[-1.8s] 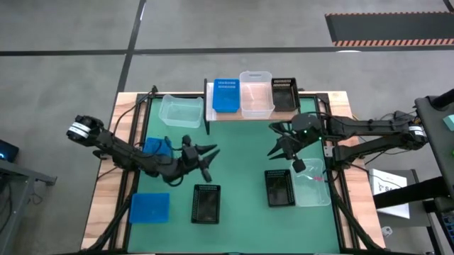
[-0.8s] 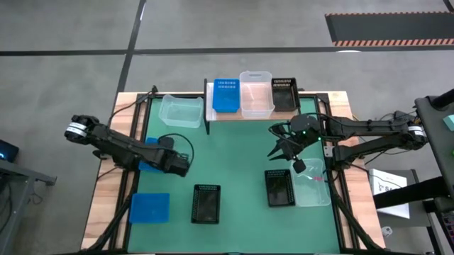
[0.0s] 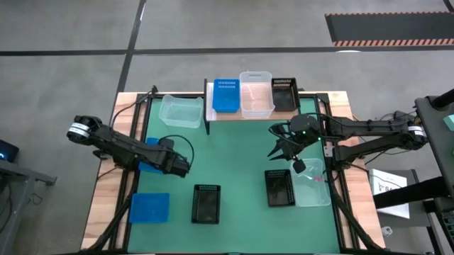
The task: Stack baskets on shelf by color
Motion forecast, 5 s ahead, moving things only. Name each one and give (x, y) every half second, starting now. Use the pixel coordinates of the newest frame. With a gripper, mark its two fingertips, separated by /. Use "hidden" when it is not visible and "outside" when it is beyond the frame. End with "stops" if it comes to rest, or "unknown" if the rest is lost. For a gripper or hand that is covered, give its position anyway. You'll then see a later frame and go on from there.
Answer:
blue plastic basket: (153, 156) (158, 154) (166, 154) (191, 159) (215, 170) (216, 168) stops
robot's left gripper: (162, 156)/(170, 158) (165, 157)/(171, 159) (175, 160)/(175, 160) (192, 171)/(192, 171) (216, 184)/(216, 184) (217, 179)/(217, 179) stops
robot's right gripper: (269, 159)/(268, 156) (269, 159)/(268, 156) (269, 159)/(268, 157) (266, 161)/(264, 156) (256, 168)/(251, 160) (244, 171)/(238, 164) (243, 176)/(236, 169) (243, 176)/(237, 169) (242, 178)/(236, 171) (240, 179)/(233, 172) (235, 178)/(228, 172)

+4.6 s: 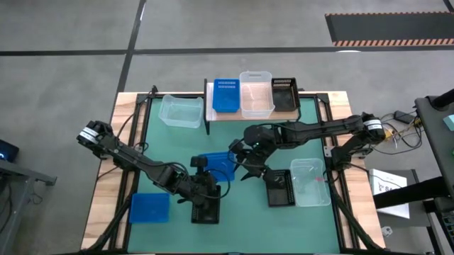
blue plastic basket: (216, 167) (218, 164) (221, 161) (223, 159) (224, 126) (225, 93) (226, 89) (226, 92) stops
robot's left gripper: (217, 180)/(217, 180) (218, 181)/(218, 181) (220, 181)/(220, 182) (219, 172)/(218, 180) (198, 145)/(200, 153) (191, 139)/(194, 146) (192, 139)/(195, 147) (192, 140)/(195, 147) (192, 140)/(196, 147) (193, 140)/(196, 148) (196, 142)/(199, 150)
robot's right gripper: (240, 179)/(233, 172) (235, 178)/(228, 172) (234, 177)/(234, 177) (233, 172)/(233, 172) (223, 147)/(223, 146) (220, 98)/(220, 98) (218, 99)/(218, 99) (219, 101)/(219, 101) (218, 105)/(218, 101) (226, 113)/(226, 108) (235, 133)/(234, 131)

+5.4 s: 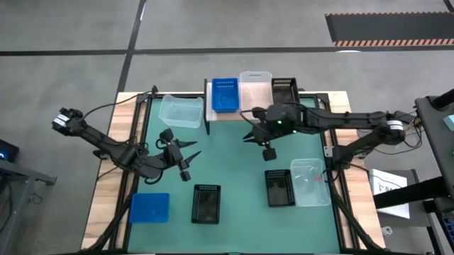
clear plastic basket: (181, 111) (181, 111) (181, 111) (181, 111) (181, 112) (180, 112) (180, 113) (178, 116) (184, 135) (190, 149) (191, 151)
robot's left gripper: (197, 142)/(201, 150) (202, 145)/(206, 153) (186, 129)/(191, 135) (179, 126)/(182, 132) (181, 118)/(183, 125) (193, 117)/(195, 123) (197, 119)/(199, 124) (194, 125)/(195, 125) (194, 150)/(194, 150) (198, 170)/(198, 170) (200, 168)/(200, 173)
robot's right gripper: (244, 140)/(243, 138) (257, 142)/(256, 141) (261, 146)/(261, 145) (262, 146)/(261, 145) (262, 146)/(261, 145) (263, 147)/(262, 146) (263, 147)/(262, 146) (263, 147)/(263, 146) (263, 148)/(263, 146) (263, 150)/(263, 148) (257, 154)/(255, 146)

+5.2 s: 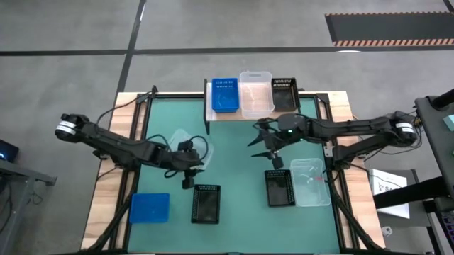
clear plastic basket: (191, 151) (191, 151) (191, 151) (191, 151) (191, 151) (199, 150) (210, 145) (233, 127) (256, 85) (259, 81) (260, 81)
robot's left gripper: (203, 165)/(204, 170) (194, 142)/(197, 147) stops
robot's right gripper: (251, 155)/(248, 146) (230, 163)/(226, 155) (211, 168)/(206, 161) (206, 171)/(202, 164) (205, 169)/(202, 165) (204, 168)/(204, 168) (218, 170)/(218, 170) (238, 159)/(238, 159) (247, 109)/(247, 109) (250, 97)/(250, 97) (250, 98)/(250, 98)

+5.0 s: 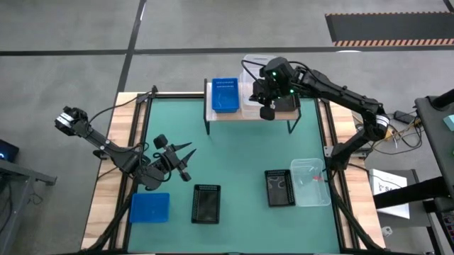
clear plastic basket: (260, 81) (259, 81) (258, 82) (256, 83) (256, 86) (256, 89) stops
robot's left gripper: (192, 143)/(195, 148) (192, 143)/(195, 148) (192, 143)/(195, 148) (192, 143)/(195, 148) (192, 143)/(195, 148) (192, 143)/(195, 148) (192, 144)/(196, 149) (204, 155)/(207, 161) (219, 176)/(220, 182) stops
robot's right gripper: (250, 98)/(250, 98) (250, 98)/(250, 98) (250, 98)/(250, 98) (249, 99)/(249, 99) (249, 101)/(249, 101) (248, 101)/(248, 100) (248, 100)/(248, 96) (256, 136)/(256, 136) (268, 173)/(268, 173) (277, 195)/(277, 195) (285, 211)/(282, 204)

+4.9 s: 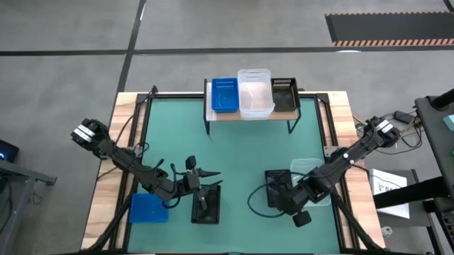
black plastic basket: (279, 188) (279, 188) (277, 183) (274, 177) (273, 177) (273, 177) (273, 172) (269, 138) (274, 116) (282, 98) (285, 93)
robot's right gripper: (282, 209)/(280, 204) (291, 219)/(289, 210) (280, 216)/(278, 208) (277, 211)/(277, 211) (276, 206)/(275, 201) (276, 198)/(275, 193) (275, 198)/(275, 198) (272, 162)/(272, 162) (284, 105)/(284, 105) (287, 97)/(287, 97) (284, 103)/(284, 103)

